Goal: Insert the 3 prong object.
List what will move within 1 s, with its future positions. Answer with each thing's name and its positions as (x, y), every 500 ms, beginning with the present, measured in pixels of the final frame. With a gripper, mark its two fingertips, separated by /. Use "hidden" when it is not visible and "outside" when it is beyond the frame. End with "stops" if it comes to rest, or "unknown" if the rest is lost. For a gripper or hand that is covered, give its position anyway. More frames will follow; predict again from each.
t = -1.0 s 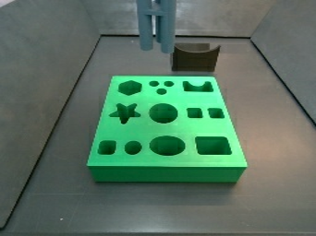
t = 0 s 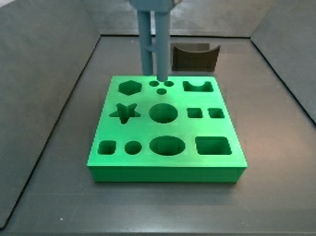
blue three-prong object: (154, 34) (148, 45) (157, 46)
gripper: (135, 0)/(176, 5) (127, 25)/(165, 34) (142, 26)/(171, 34)

